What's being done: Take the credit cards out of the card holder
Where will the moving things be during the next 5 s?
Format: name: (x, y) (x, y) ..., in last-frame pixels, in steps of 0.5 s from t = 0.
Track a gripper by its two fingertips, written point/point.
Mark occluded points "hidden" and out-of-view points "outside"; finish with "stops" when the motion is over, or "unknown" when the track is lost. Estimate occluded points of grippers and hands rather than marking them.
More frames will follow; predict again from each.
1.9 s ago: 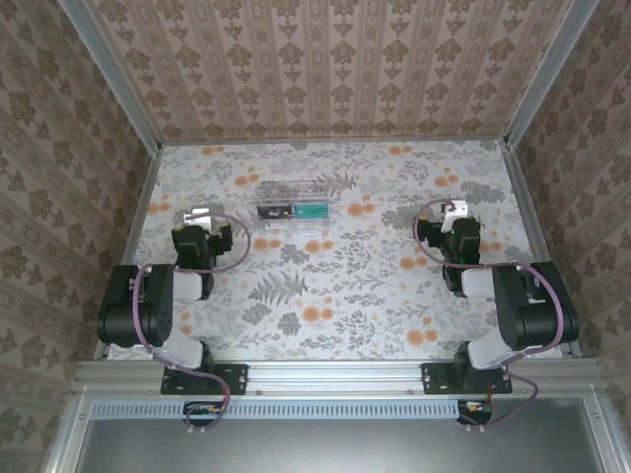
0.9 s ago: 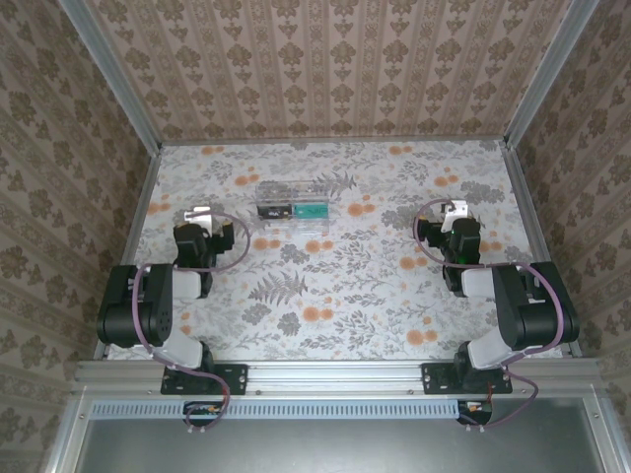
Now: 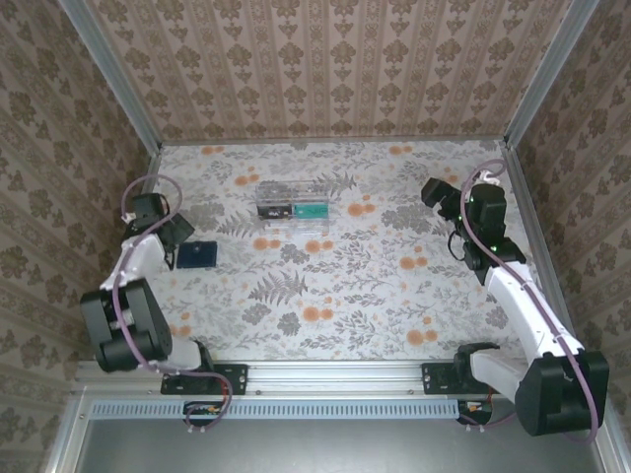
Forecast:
dark blue card holder: (197, 254) (197, 254) (215, 265) (282, 286) (292, 287) (302, 287) (309, 288) (309, 288) (309, 289) (307, 291) (303, 293)
robot's left gripper: (155, 253)/(180, 231) (167, 263)/(187, 244) (192, 265)/(210, 253) (257, 277)/(277, 270) (281, 265)/(311, 256) (233, 274)/(265, 261) (224, 280)/(256, 266) (221, 282)/(252, 268) (220, 283)/(252, 268) (252, 283)/(264, 276) (292, 287)/(292, 287)
robot's right gripper: (432, 183)/(461, 199) (407, 197)/(440, 205) (404, 200)/(438, 208) (403, 210)/(437, 217) (385, 228)/(420, 228) (328, 264)/(342, 254) (310, 284)/(319, 274) (307, 287)/(316, 275) (310, 281)/(312, 279) (311, 281)/(311, 281) (306, 285)/(306, 284)

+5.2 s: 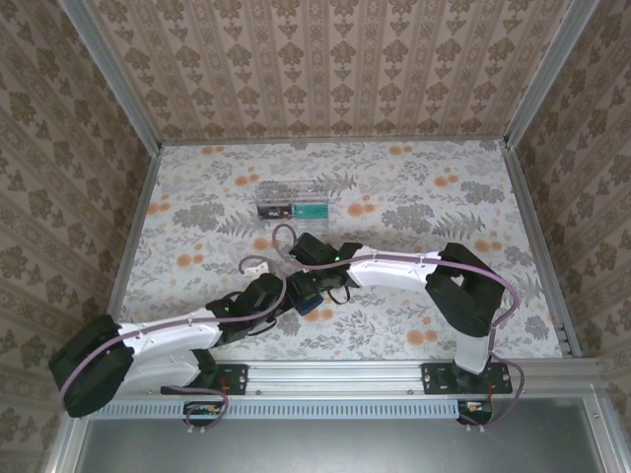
dark blue card holder: (302, 294) (298, 296) (301, 285) (313, 279) (324, 278) (327, 278) stops
robot's left gripper: (294, 290)/(294, 290) (286, 295)/(287, 295) (245, 281)/(265, 270) (247, 287)/(271, 278) (263, 284)/(287, 278) (286, 278)/(303, 275) (303, 276)/(317, 274) (310, 280)/(324, 277) (324, 278)/(337, 275) (351, 272)/(364, 271) (352, 273)/(364, 272)
robot's right gripper: (305, 285)/(305, 285) (313, 278)/(313, 278) (303, 264)/(303, 264) (322, 254)/(322, 254) (364, 275)/(369, 276) (357, 270)/(368, 271) (365, 276)/(365, 276) (365, 276)/(365, 276) (364, 276)/(365, 277) (365, 271)/(376, 272) (364, 271)/(374, 273)

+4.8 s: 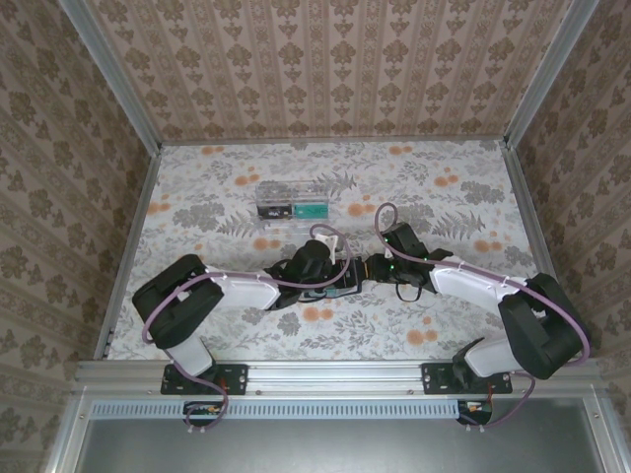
robot's left gripper: (354, 272)/(366, 271) (346, 271)/(358, 270) (307, 267)/(320, 265) (302, 277)/(308, 276) (303, 278)/(308, 277) (304, 281)/(308, 280) (314, 279)/(326, 278) (334, 281)/(345, 281) (355, 282)/(366, 283) (356, 283)/(367, 284) (331, 275)/(341, 274)
robot's right gripper: (367, 270)/(377, 272) (359, 273)/(366, 274) (360, 275)/(365, 276) (359, 274)/(364, 275) (359, 274)/(364, 275) (359, 274)/(364, 275) (359, 275)/(365, 275) (359, 274)/(365, 275) (360, 259)/(371, 261) (357, 267)/(371, 269) (361, 270)/(369, 272)

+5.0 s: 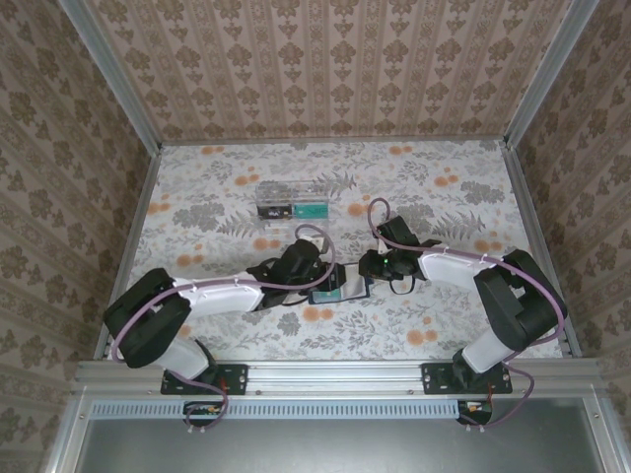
robot's left gripper: (333, 274)/(344, 274) (314, 284)/(324, 282) (319, 283)/(329, 282) stops
robot's right gripper: (361, 270)/(369, 272) (361, 270)/(369, 271) (362, 270)/(369, 271) (361, 270)/(369, 271) (359, 262)/(372, 263) (345, 255)/(351, 255) (345, 277)/(350, 277) (346, 279)/(350, 279) (345, 282)/(352, 283) stops

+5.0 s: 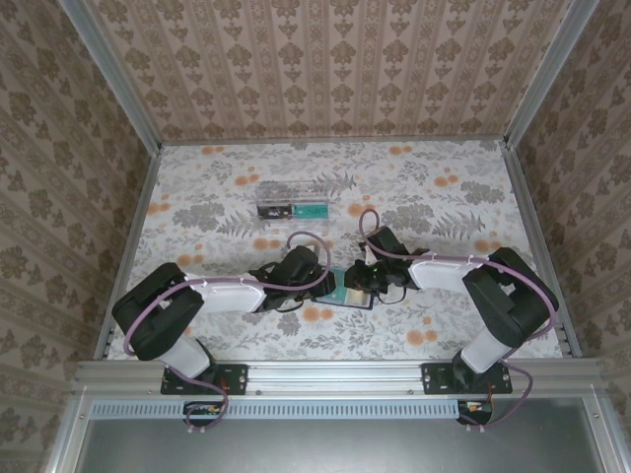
teal credit card: (333, 286) (334, 285) (340, 284) (353, 284) (363, 280) (357, 256) hidden hidden hidden hidden hidden
robot's left gripper: (322, 284)/(331, 282) (322, 284)/(331, 283) (321, 284)/(325, 283) (318, 284)/(322, 283) (317, 284)/(322, 283) (301, 265)/(324, 262) (245, 258)/(274, 252) (220, 269)/(252, 264) (204, 274)/(237, 268) stops
robot's right gripper: (345, 285)/(349, 286) (345, 283)/(346, 284) (352, 283)/(352, 283) (362, 283)/(362, 283) (372, 278)/(372, 278) (372, 258)/(372, 258) (334, 225)/(335, 225) (315, 212)/(315, 211) (308, 210)/(308, 210) stops

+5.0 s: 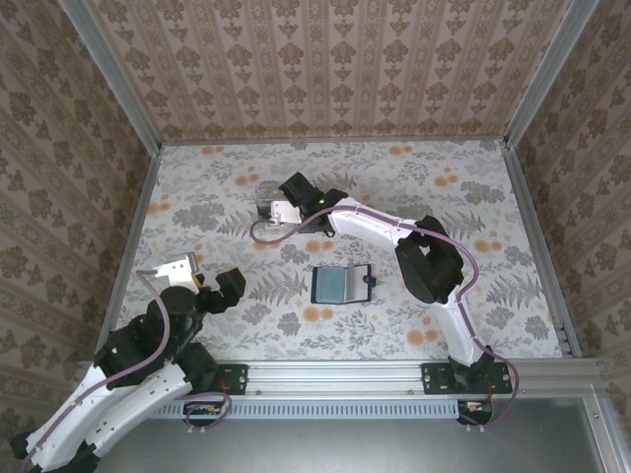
robot's left gripper: (203, 276)/(236, 269) (203, 276)/(236, 269) (205, 276)/(239, 269) (232, 272)/(263, 268) (258, 269)/(287, 265) (288, 270)/(307, 267) (311, 280)/(326, 278) (312, 284)/(327, 282) (316, 285)/(332, 283) (329, 284)/(346, 284) (345, 284)/(360, 285)
robot's right gripper: (308, 211)/(308, 210) (310, 210)/(310, 199) (310, 208)/(313, 195) (318, 234)/(328, 227) (343, 284)/(352, 279) (365, 291)/(372, 288) (358, 289)/(364, 287) (357, 289)/(363, 287) (357, 289)/(363, 287) (357, 288)/(364, 286) (366, 284)/(373, 284)

